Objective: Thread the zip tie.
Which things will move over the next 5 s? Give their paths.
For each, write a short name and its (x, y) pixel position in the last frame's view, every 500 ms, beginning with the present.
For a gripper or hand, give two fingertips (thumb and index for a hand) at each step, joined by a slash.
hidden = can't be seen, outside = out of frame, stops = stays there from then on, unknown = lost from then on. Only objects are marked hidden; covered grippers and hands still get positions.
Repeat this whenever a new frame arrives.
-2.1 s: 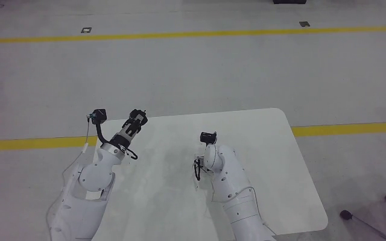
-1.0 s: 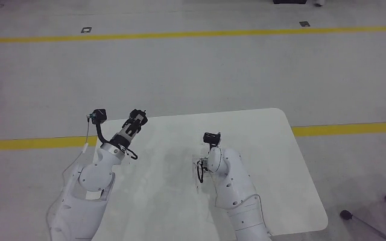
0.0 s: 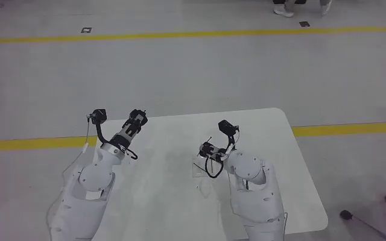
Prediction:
black zip tie: (203, 146) (204, 145) (209, 131) (209, 127) (207, 120) (200, 116) (194, 117) (189, 119) (185, 120) stops
black zip tie: (139, 119) (139, 119) (139, 119) (140, 120) (146, 126) (154, 135) (160, 140) (162, 142) stops
left gripper: (143, 112)/(144, 113) (143, 112)/(144, 113) (143, 112)/(144, 113) (144, 113)/(145, 114) (150, 119)/(151, 121) (159, 130)/(160, 131) (165, 134)/(166, 135) (168, 136)/(169, 137) stops
right gripper: (201, 148)/(201, 149) (202, 146)/(201, 148) (204, 133)/(204, 134) (204, 129)/(203, 130) (202, 122)/(201, 124) (195, 117)/(195, 118) (189, 118)/(189, 119) (185, 120)/(184, 121) (181, 121)/(181, 122) stops

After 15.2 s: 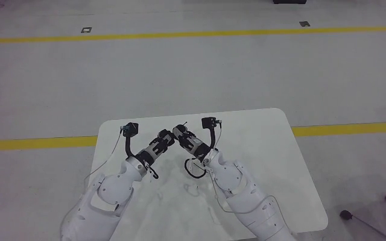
right gripper: (174, 130)/(174, 131) (175, 130)/(174, 131) (175, 131)/(175, 132) (176, 131)/(175, 132) (176, 131)/(175, 132) (176, 131)/(175, 132) (176, 131)/(175, 132) (175, 129)/(180, 131) (177, 134)/(191, 132) (183, 135)/(200, 132) (186, 134)/(204, 132)
hand on the right: outside outside outside outside outside (6, 175)/(5, 184) (87, 86)/(84, 94) (150, 51)/(146, 57) (232, 19)/(227, 23) (294, 4)/(290, 7) outside

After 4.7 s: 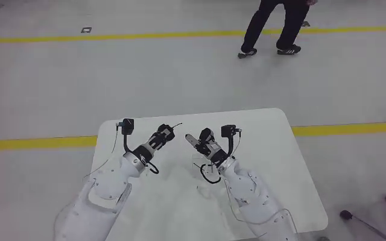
black zip tie: (173, 128) (174, 126) (163, 116) (160, 116) (154, 118) stops
black zip tie: (165, 133) (165, 133) (159, 130) (159, 130) (154, 131) stops
left gripper: (171, 128)/(171, 129) (171, 127)/(173, 128) (165, 124)/(166, 125) (163, 124)/(165, 125) (158, 126)/(159, 127) stops
right gripper: (186, 134)/(204, 132) (186, 134)/(204, 132) (182, 137)/(206, 124) (176, 146)/(201, 122) (175, 146)/(200, 121) (172, 144)/(197, 117) (169, 139)/(194, 111) (169, 138)/(194, 110) (166, 137)/(191, 108) stops

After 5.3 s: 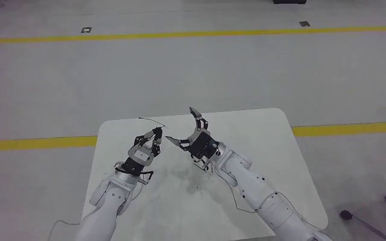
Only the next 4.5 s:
right gripper: (166, 137)/(189, 107) (164, 132)/(181, 111) (163, 129)/(176, 113) (164, 127)/(170, 118) (164, 127)/(167, 121) (164, 127)/(166, 122) (164, 126)/(166, 124) (166, 127)/(166, 125) stops

